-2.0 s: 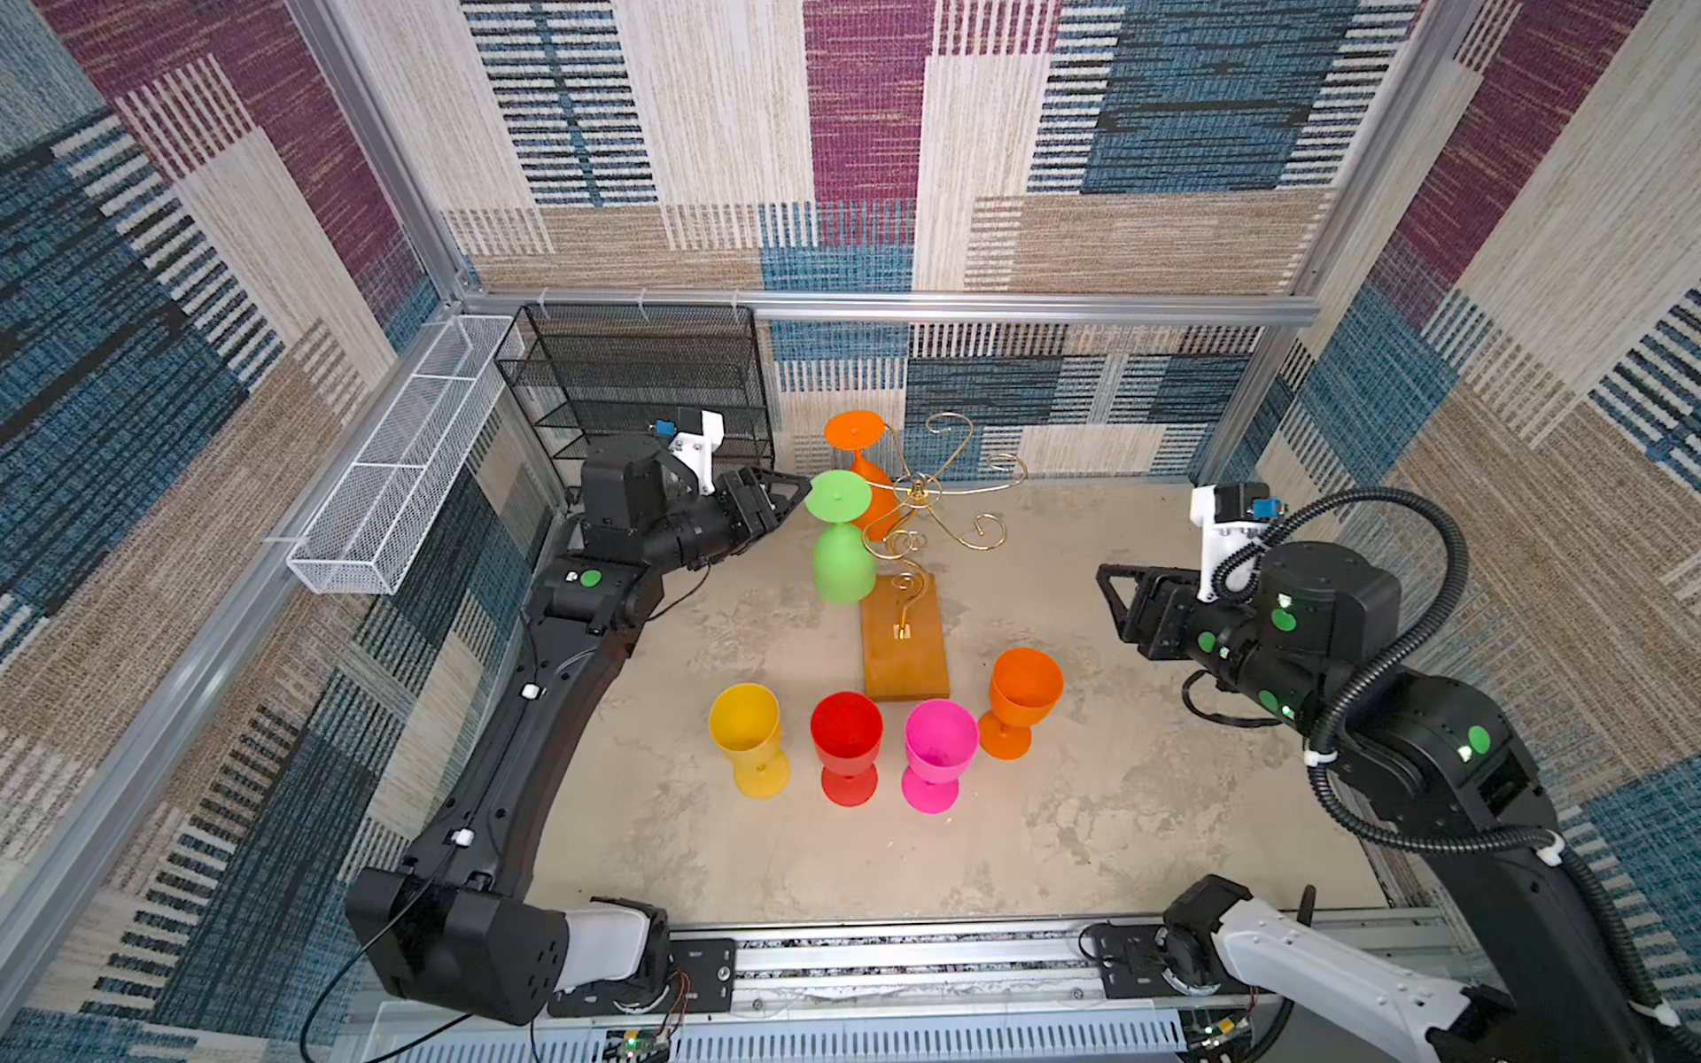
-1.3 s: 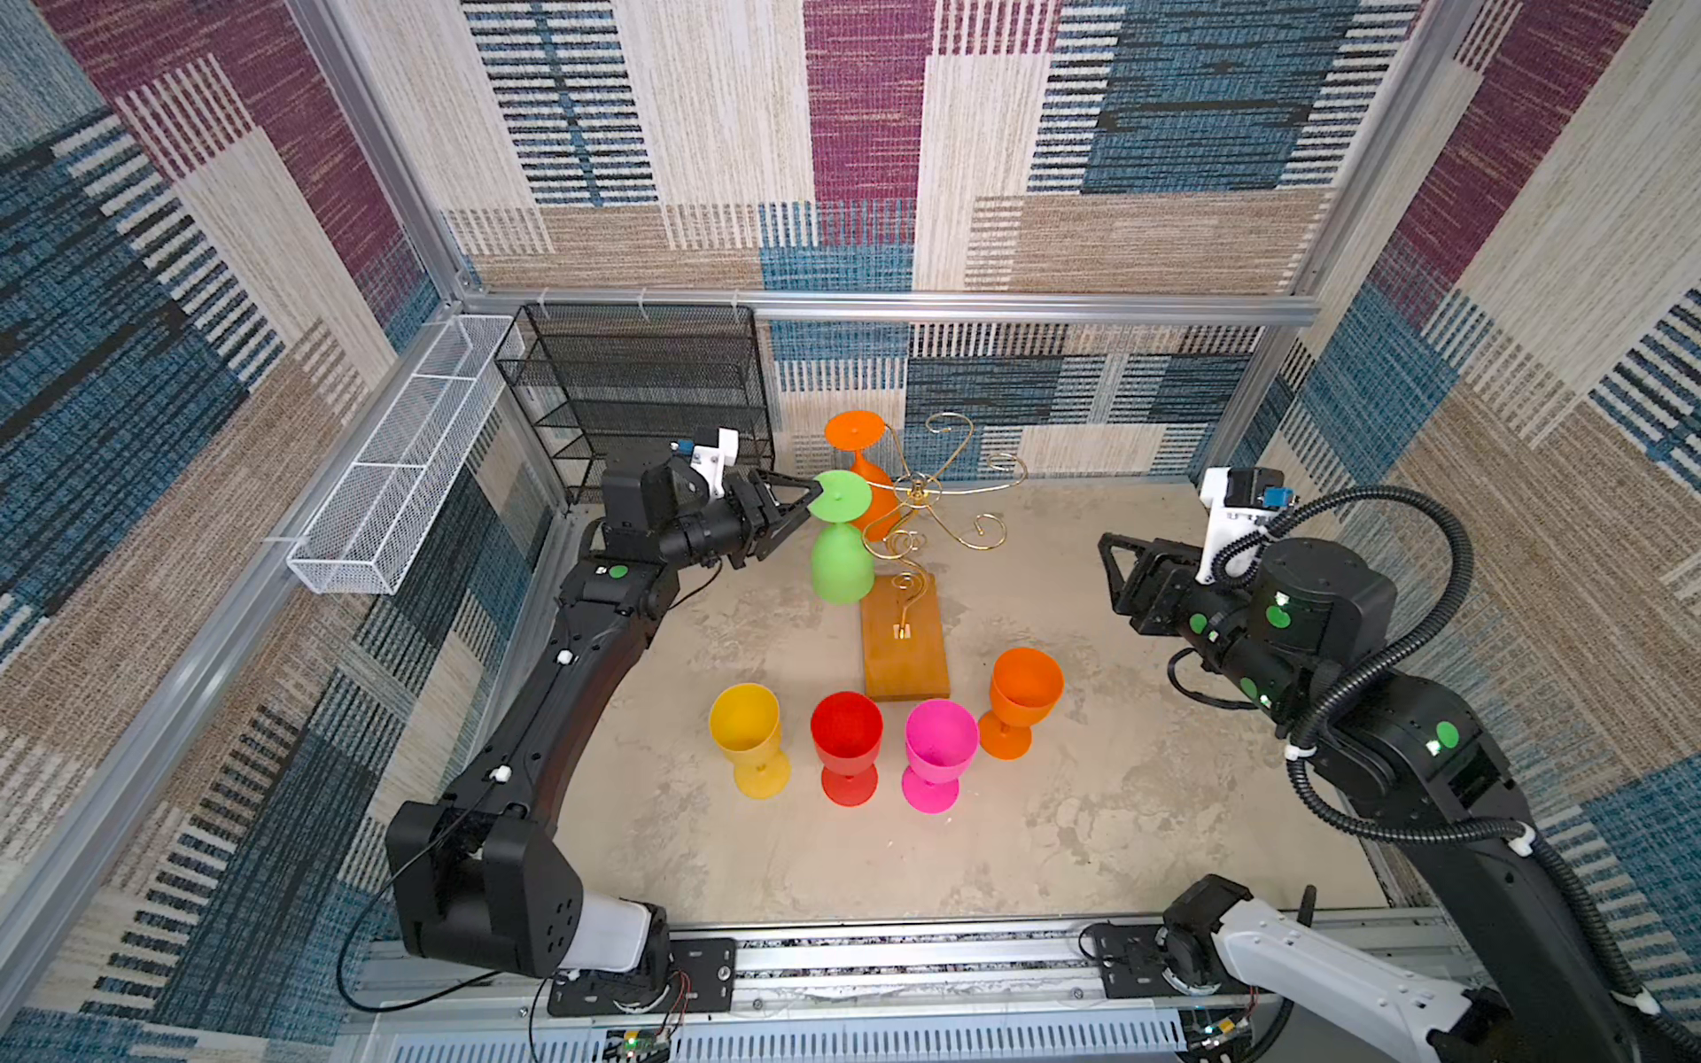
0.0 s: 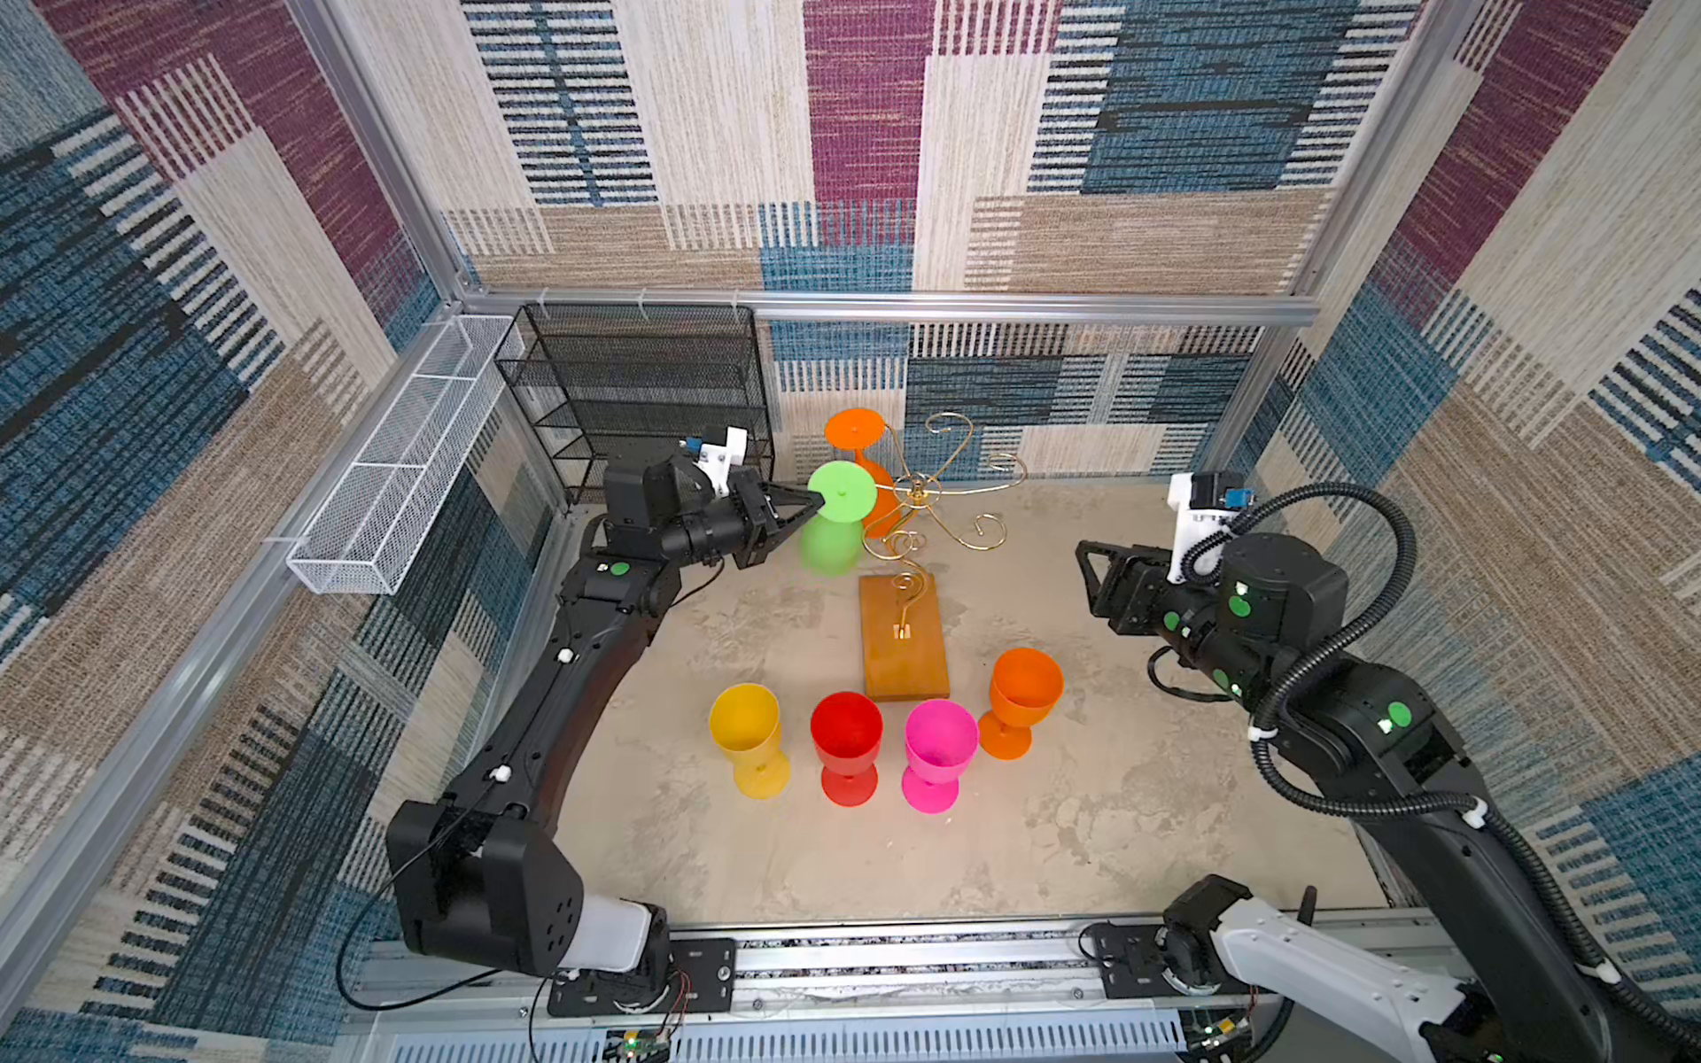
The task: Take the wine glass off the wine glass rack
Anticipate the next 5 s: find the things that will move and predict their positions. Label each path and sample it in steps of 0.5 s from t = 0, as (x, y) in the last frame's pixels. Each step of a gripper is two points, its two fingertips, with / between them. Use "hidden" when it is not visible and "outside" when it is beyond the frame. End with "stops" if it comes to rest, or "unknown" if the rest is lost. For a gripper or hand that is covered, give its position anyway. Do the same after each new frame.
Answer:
green wine glass: (835, 524) (837, 518) (824, 516) (819, 506) (835, 517) (852, 531) (823, 542) (811, 495) (853, 435) (927, 403) (967, 407)
robot's left gripper: (822, 502)/(823, 501) (819, 493)/(819, 492) (802, 489)/(803, 487) (798, 476)/(798, 474) (828, 479)/(829, 477) (835, 501)/(836, 499) (801, 524)/(802, 522) (762, 487)/(762, 485) (775, 430)/(775, 428) (849, 402)/(847, 401) (893, 406)/(891, 404)
robot's right gripper: (1080, 547)/(1130, 551) (1082, 548)/(1132, 552) (1087, 549)/(1137, 554) (1087, 549)/(1137, 554) (1081, 547)/(1131, 550) (1081, 548)/(1131, 551) (1079, 549)/(1129, 552) (1056, 531)/(1099, 532) (1015, 500)/(1043, 491) (1024, 491)/(1029, 477) (1039, 481)/(1040, 459)

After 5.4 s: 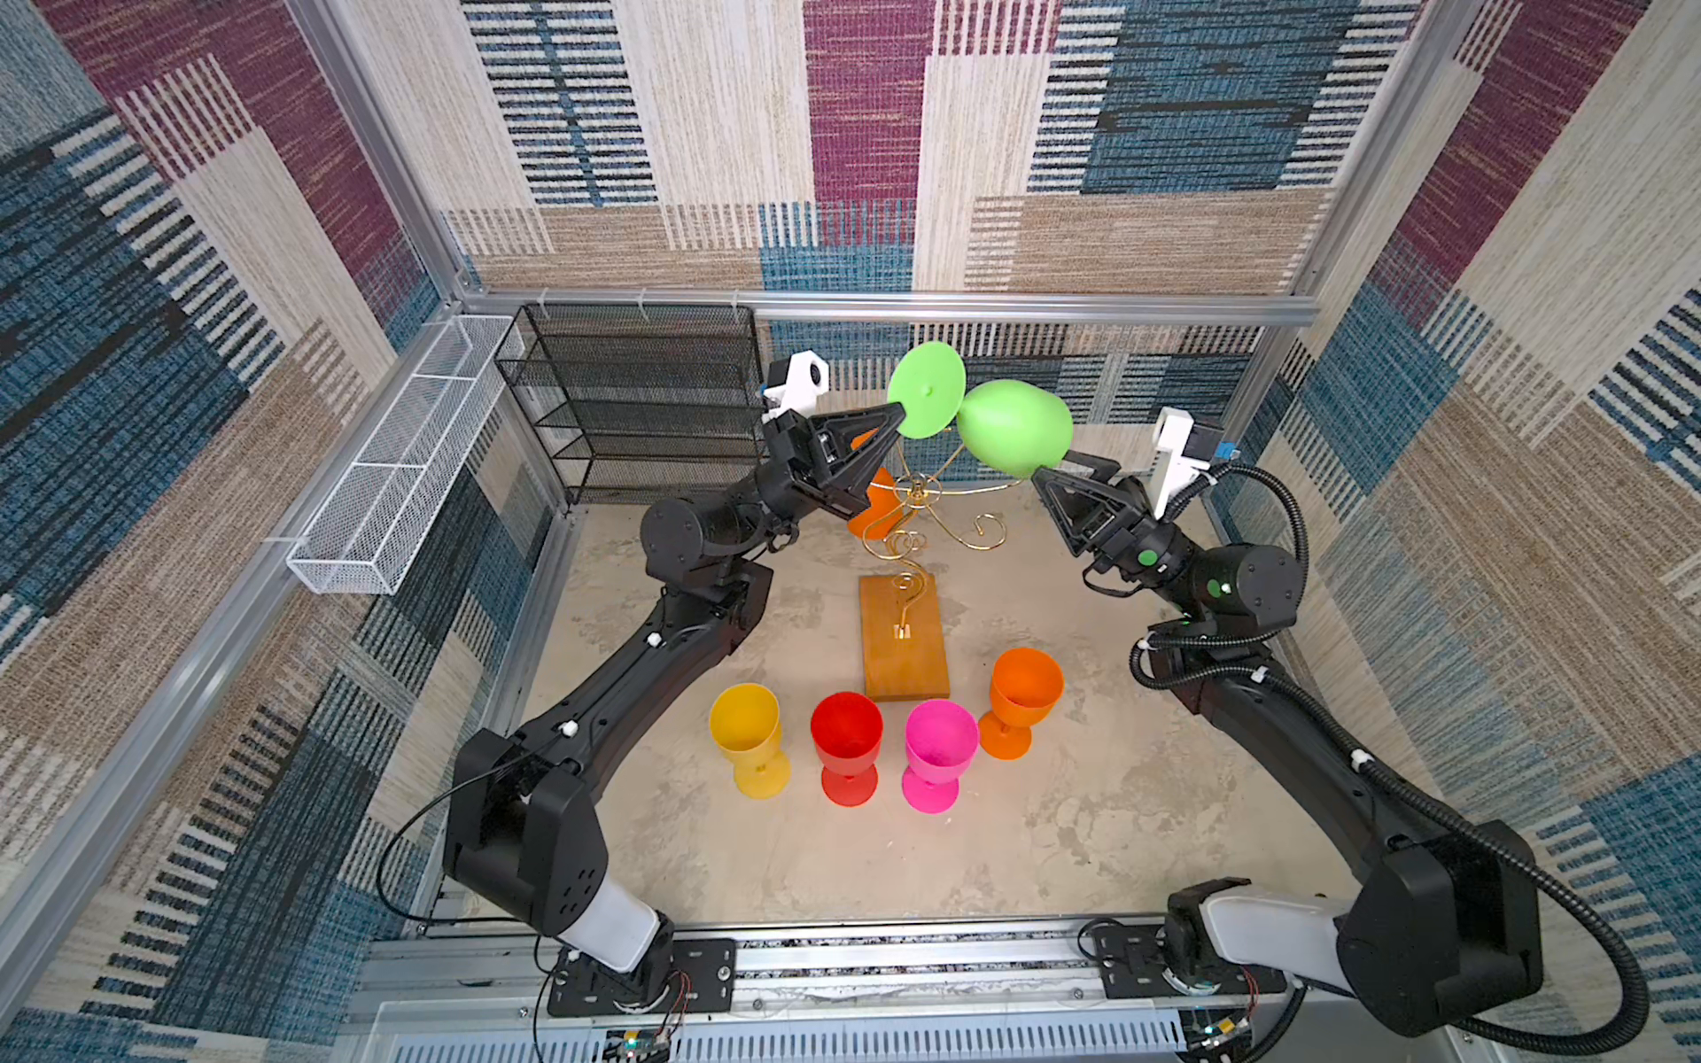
green wine glass: (991, 417) (999, 420) (999, 425) (1007, 435) (1038, 410) (1172, 343) (1119, 497) (1061, 561) (1037, 591) (1025, 608) (1023, 614)
robot's left gripper: (903, 412)/(901, 410) (908, 412)/(905, 410) (904, 413)/(901, 411) (907, 408)/(897, 401) (922, 420)/(902, 406) (927, 422)/(902, 403) (888, 428)/(876, 415) (843, 448)/(852, 445) (829, 462)/(841, 460) (814, 473)/(827, 472) (806, 481)/(820, 480)
robot's right gripper: (1039, 471)/(1039, 449) (1043, 474)/(1042, 454) (1039, 473)/(1038, 464) (1044, 482)/(1044, 478) (1064, 464)/(1064, 462) (1163, 375)/(1165, 376) (1113, 502)/(1115, 502) (1043, 563)/(1045, 563) (1022, 585)/(1024, 585) (1011, 602)/(1013, 602) (1013, 603)/(1015, 603)

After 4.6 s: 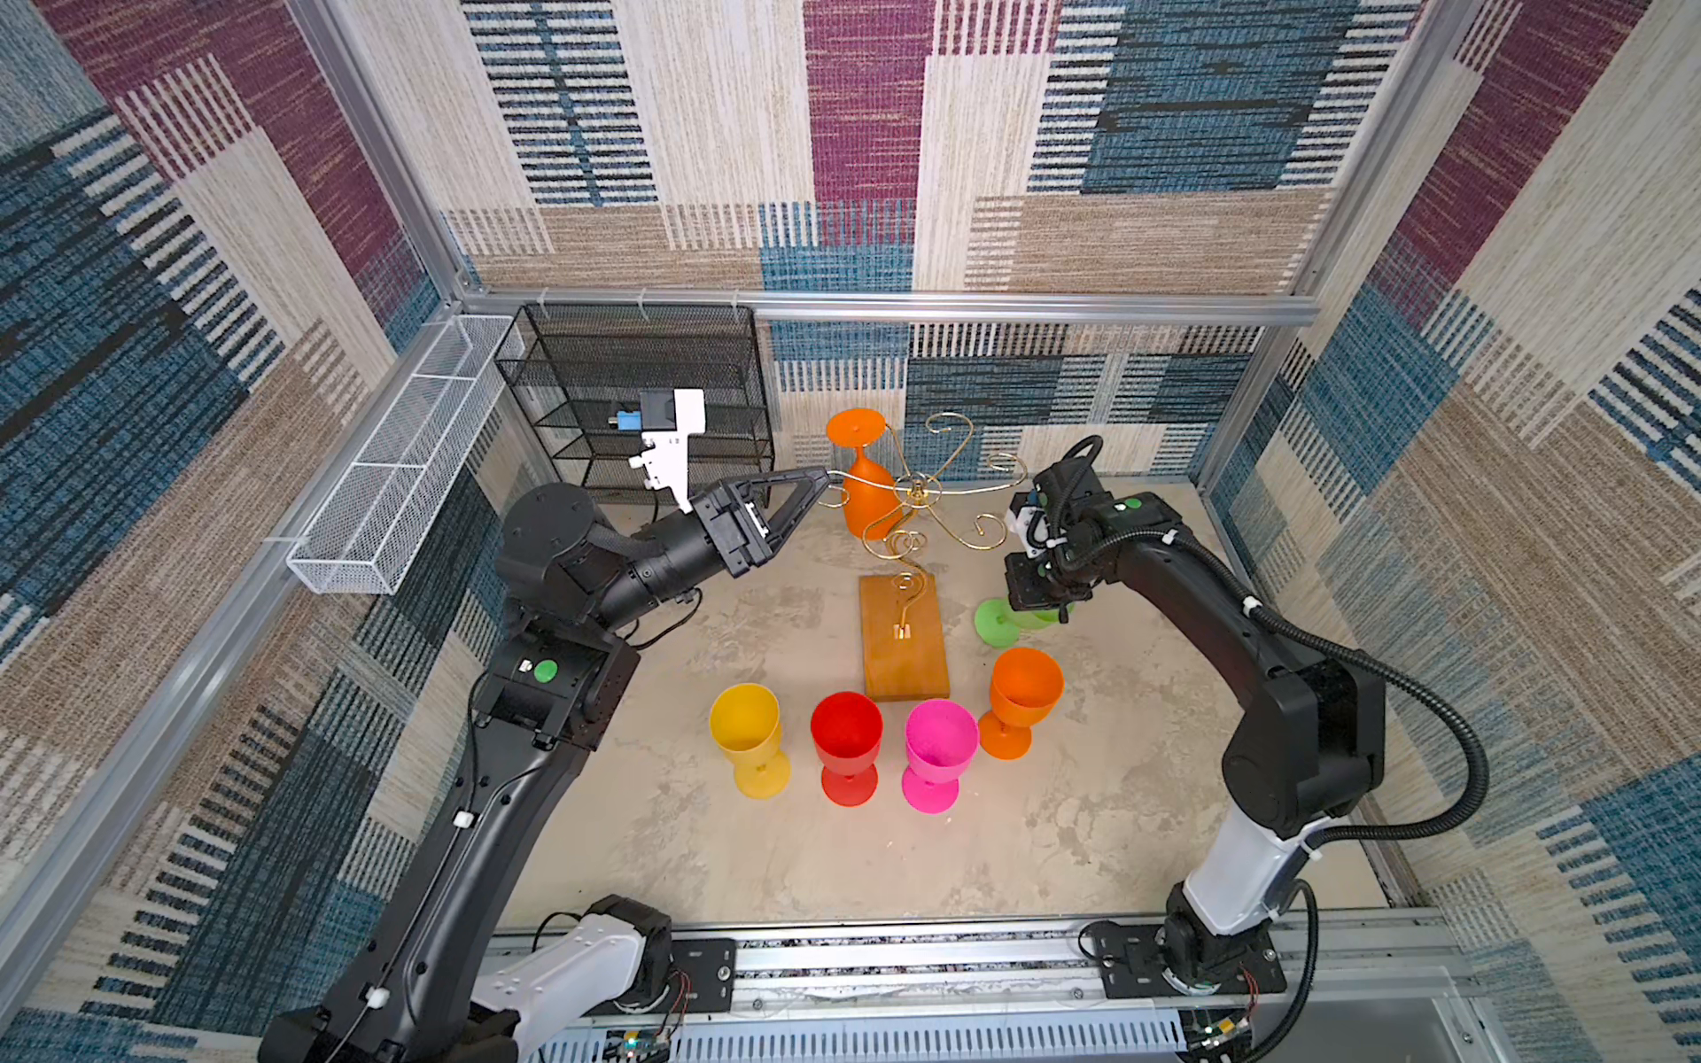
green wine glass: (1023, 611) (1023, 613) (1024, 611) (1030, 609) (1026, 625) (1018, 647) stops
robot's left gripper: (812, 476)/(825, 475) (806, 482)/(819, 480) (805, 490)/(818, 488) (803, 495)/(816, 493) (804, 495)/(817, 492) (807, 492)/(819, 488) (808, 490)/(820, 486) (798, 484)/(811, 479) (775, 445)/(790, 430) (802, 433)/(813, 415) (821, 435)/(829, 416)
robot's right gripper: (1011, 601)/(1013, 601) (1013, 603)/(1015, 602) (1007, 598)/(1018, 597) (1002, 582)/(1015, 581) (1002, 607)/(1014, 606) (995, 610)/(1009, 610) (994, 600)/(1009, 599) (1026, 589)/(1043, 589) (1094, 559)/(1118, 564) stops

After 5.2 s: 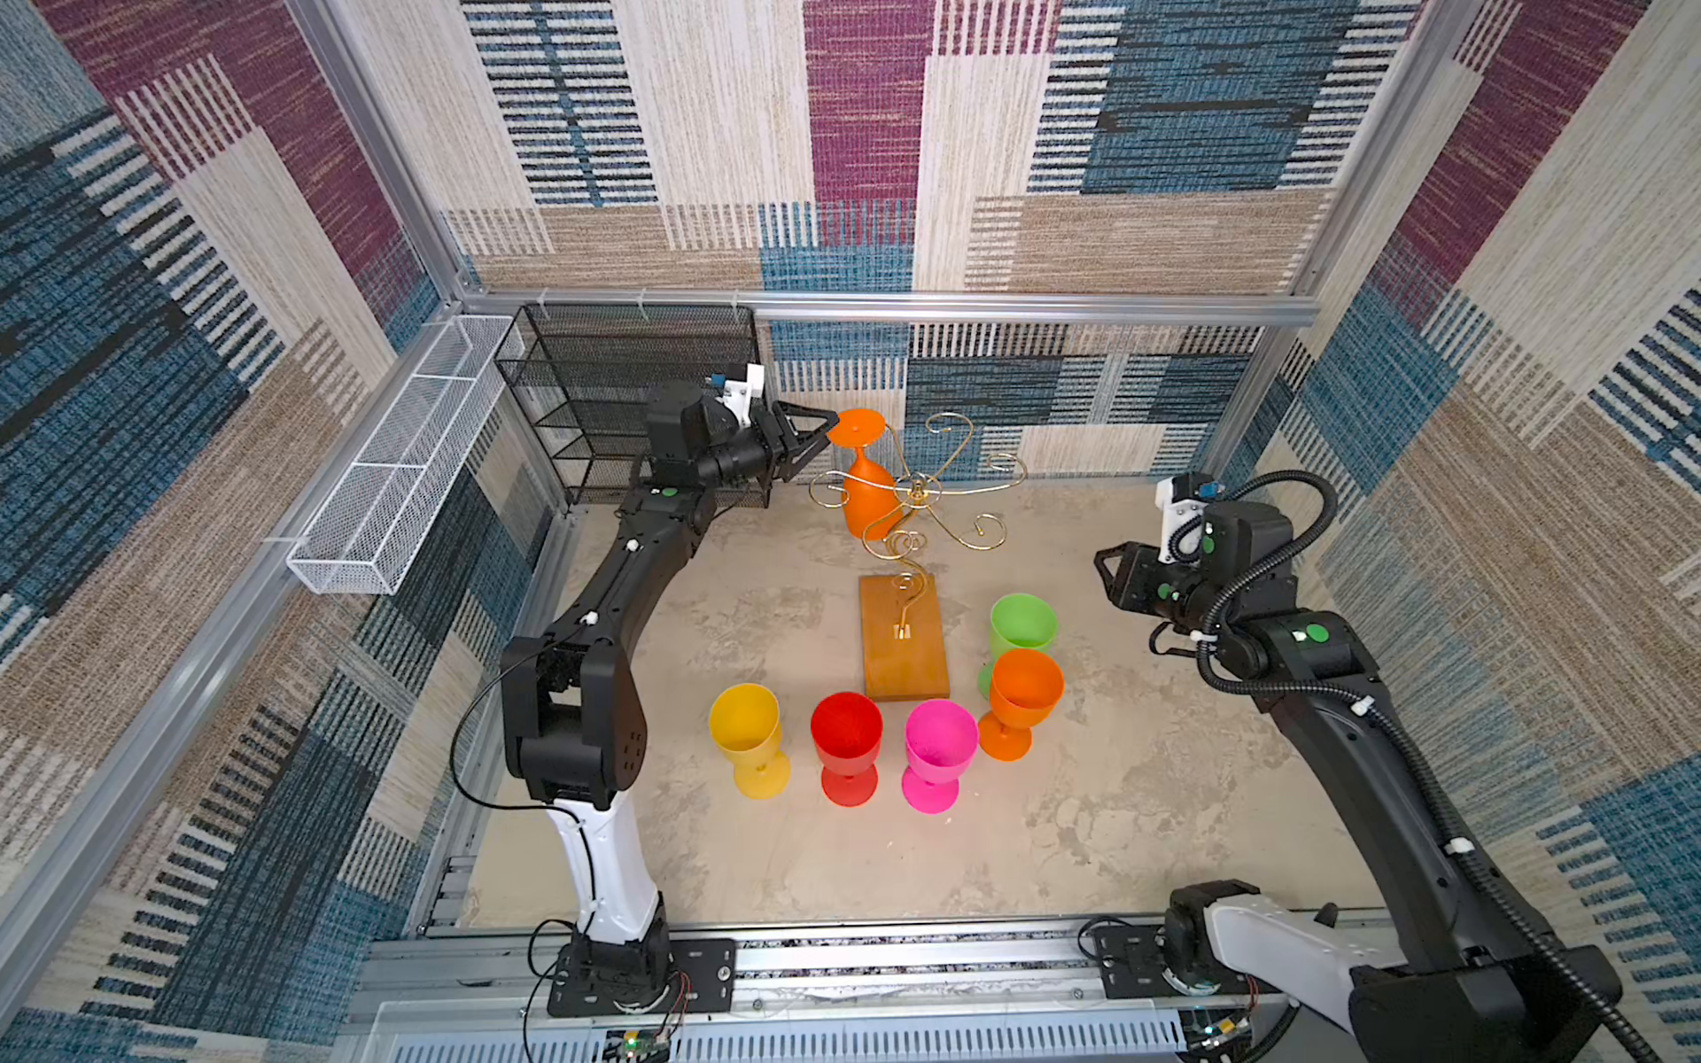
orange wine glass: (866, 484) (866, 482) (863, 465) (865, 452) (872, 448) (881, 454) (882, 465) (860, 468) (818, 441) (805, 402) (886, 395)
robot's left gripper: (829, 436)/(837, 417) (835, 436)/(841, 422) (839, 431)/(840, 429) (835, 421)/(836, 420) (844, 414)/(844, 412) (858, 424)/(859, 422) (856, 433)/(856, 432) (829, 438)/(829, 436) (779, 425)/(779, 424) (749, 387)/(749, 386) (835, 393)/(835, 392)
robot's right gripper: (1097, 557)/(1122, 562) (1098, 556)/(1123, 562) (1099, 557)/(1124, 562) (1101, 558)/(1125, 563) (1101, 559)/(1126, 564) (1099, 558)/(1124, 563) (1095, 558)/(1119, 563) (1095, 562)/(1119, 567) (1098, 560)/(1122, 565) (1105, 528)/(1127, 531) (1078, 482)/(1090, 479)

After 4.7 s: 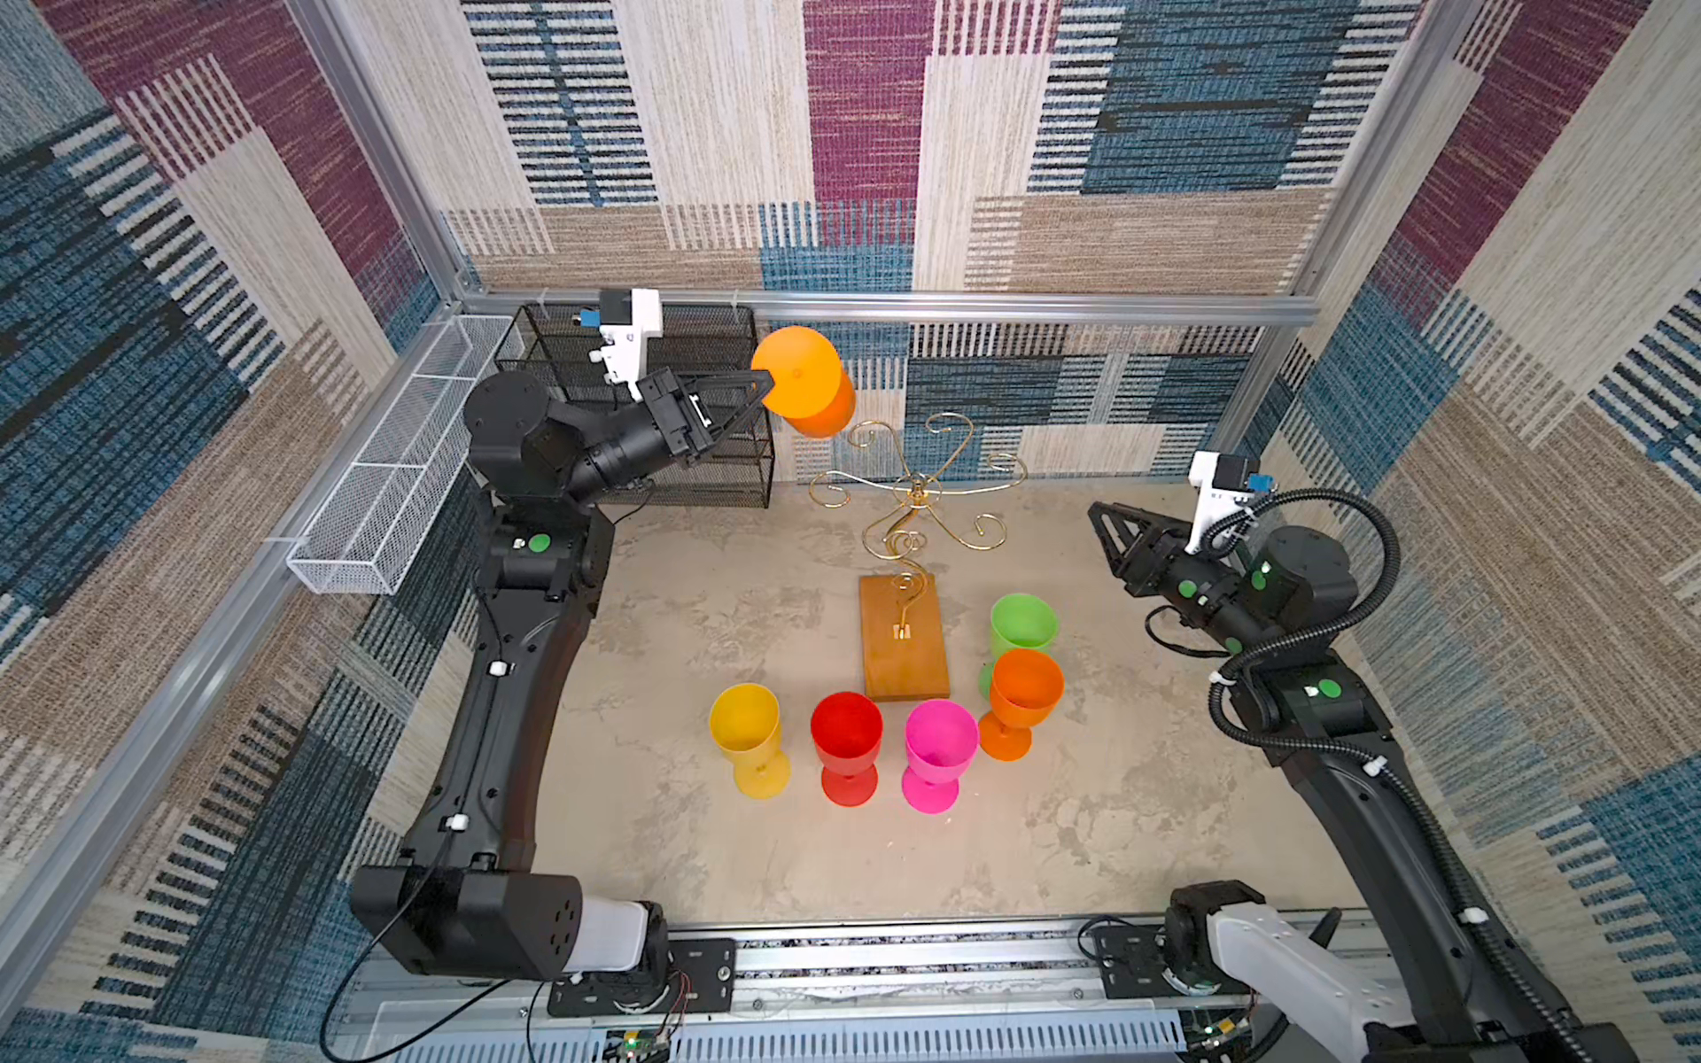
orange wine glass: (808, 385) (938, 401) (993, 424) (1019, 427) (1038, 431) (1047, 438) (1059, 448) (1114, 372) (1137, 420) (1084, 529) (1058, 562)
robot's left gripper: (771, 381)/(771, 380) (870, 393)/(869, 392) (911, 411)/(909, 410) (935, 414)/(933, 413) (945, 407)/(943, 405) (952, 405)/(950, 404) (957, 411)/(949, 404) (969, 426)/(941, 402) (970, 441)/(955, 424) (944, 473)/(947, 467) (935, 476)/(938, 470)
robot's right gripper: (1093, 508)/(1110, 509) (1067, 473)/(1075, 466) (1068, 473)/(1069, 458) (1067, 483)/(1066, 463) (1076, 501)/(1076, 480) (1082, 498)/(1083, 489) (1091, 507)/(1091, 505) (1130, 428)/(1131, 427) (1130, 424)/(1132, 425) (1072, 519)/(1074, 519) (1038, 559)/(1040, 559)

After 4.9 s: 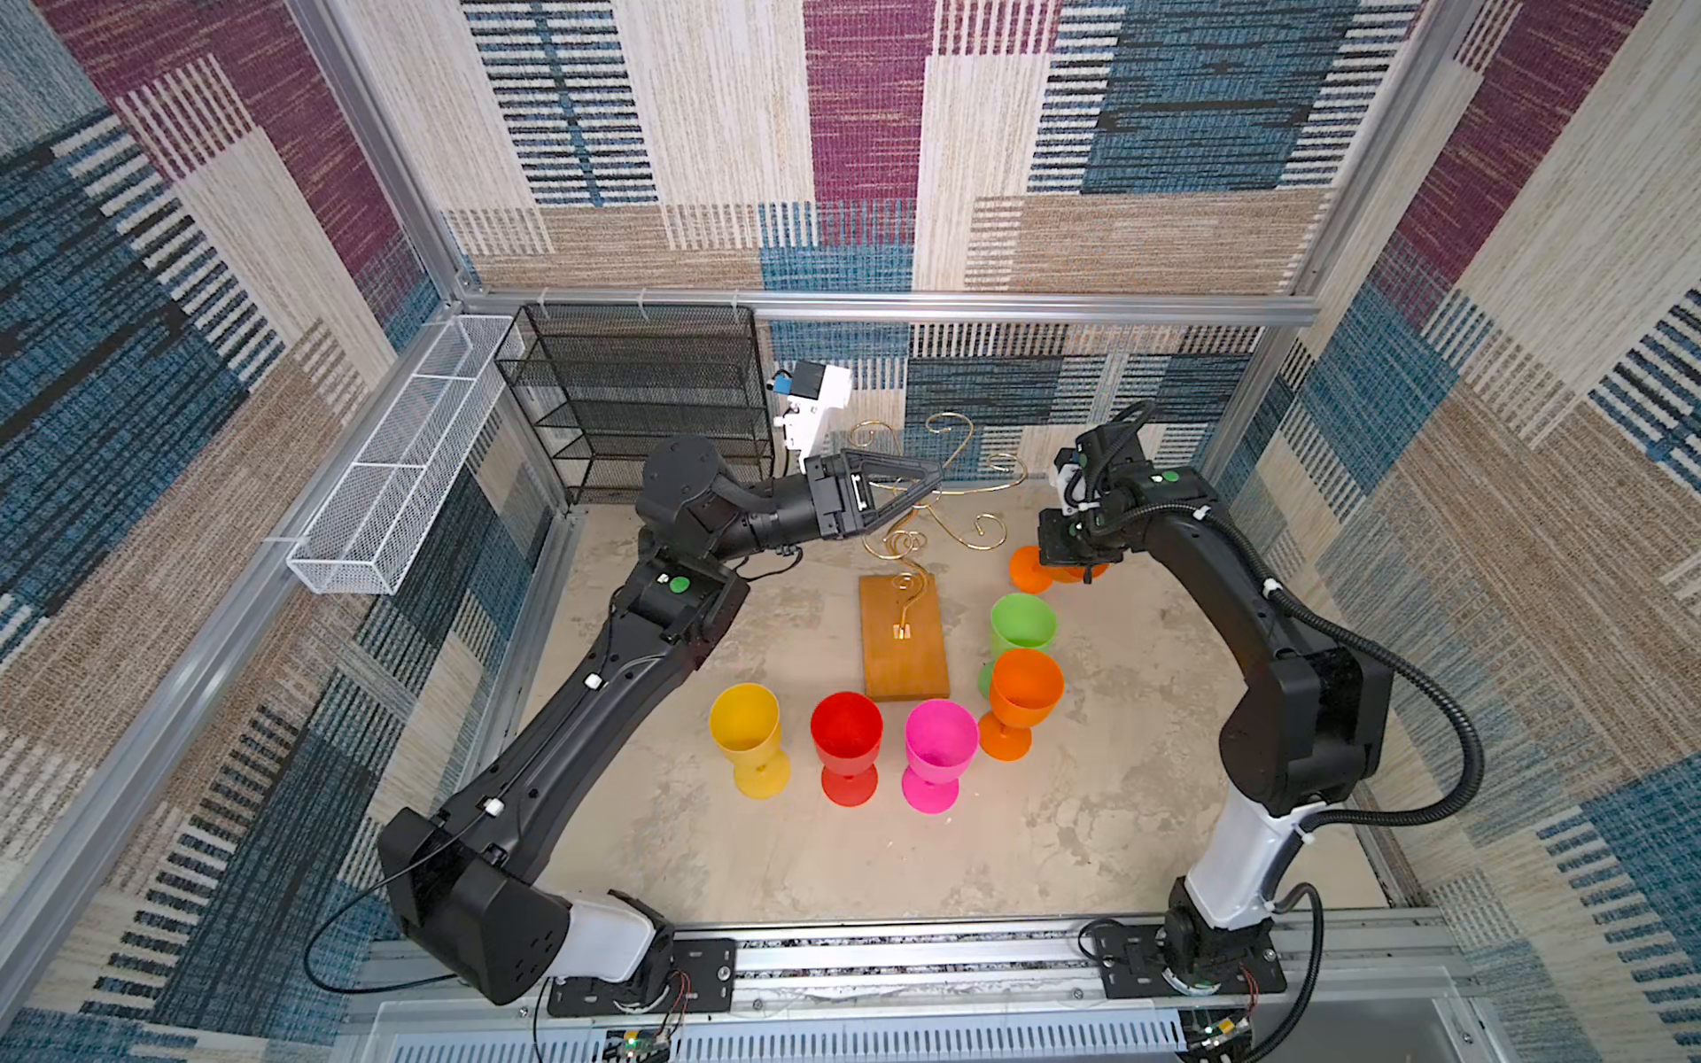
orange wine glass: (1060, 558) (1050, 577) (1043, 578) (1033, 580) (1029, 580) (1034, 590) stops
robot's right gripper: (1043, 552)/(1046, 552) (1032, 571)/(1035, 571) (1029, 577)/(1032, 577) (1017, 570)/(1022, 570) (1011, 564)/(1022, 563) (1009, 568)/(1024, 567) (1007, 567)/(1021, 566) (1026, 554)/(1042, 554) (1064, 548)/(1081, 549) (1059, 557)/(1075, 558) (1057, 562)/(1064, 563)

